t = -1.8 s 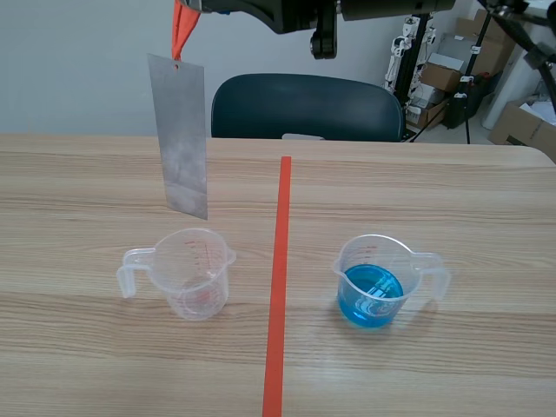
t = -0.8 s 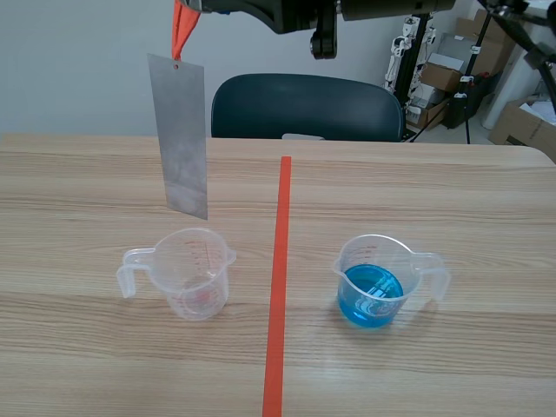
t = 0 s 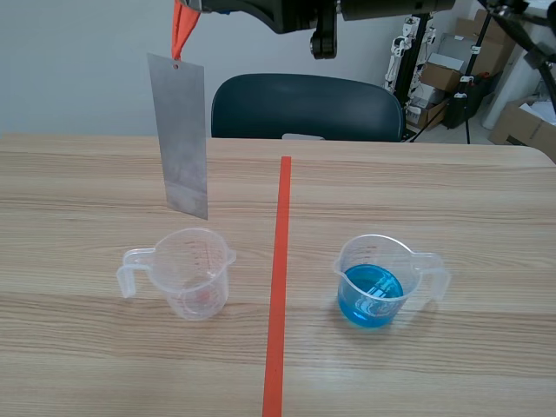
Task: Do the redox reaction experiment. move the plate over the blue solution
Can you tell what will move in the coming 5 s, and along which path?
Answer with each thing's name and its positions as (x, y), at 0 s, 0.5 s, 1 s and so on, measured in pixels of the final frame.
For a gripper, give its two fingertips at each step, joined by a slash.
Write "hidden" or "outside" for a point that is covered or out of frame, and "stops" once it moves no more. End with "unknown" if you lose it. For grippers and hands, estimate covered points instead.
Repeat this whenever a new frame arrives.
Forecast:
gray metal plate: (182, 136) (182, 136) (244, 139) (306, 141) (366, 145) (419, 152) (435, 158) (427, 162) (420, 165) stops
orange plastic tweezers: (183, 24) (184, 24) (256, 29) (328, 33) (398, 38) (462, 46) (482, 49) (473, 51) (468, 51) stops
robot's left gripper: outside outside outside outside outside (10, 349)/(10, 349) (97, 312)/(97, 312) (157, 301)/(157, 301) (179, 265)/(179, 265) (204, 262)/(204, 262) (224, 240)/(224, 240)
robot's right gripper: outside outside outside outside outside (484, 21)/(485, 20) (503, 25)/(503, 25) (494, 19)/(494, 19) (489, 19)/(490, 19) stops

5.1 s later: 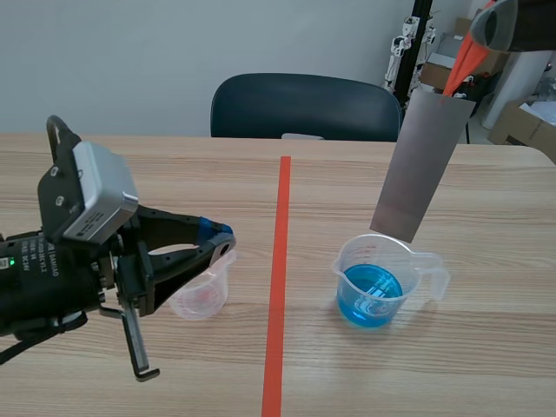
robot's left gripper: (229, 240)/(229, 240) (261, 234)/(261, 234) (273, 224)/(273, 224) (285, 231)/(285, 231) (301, 230)/(301, 230) (289, 241)/(289, 241) (290, 234)/(290, 234) (304, 232)/(304, 232) (299, 236)/(299, 236) (310, 231)/(310, 231) (310, 231)/(310, 231)

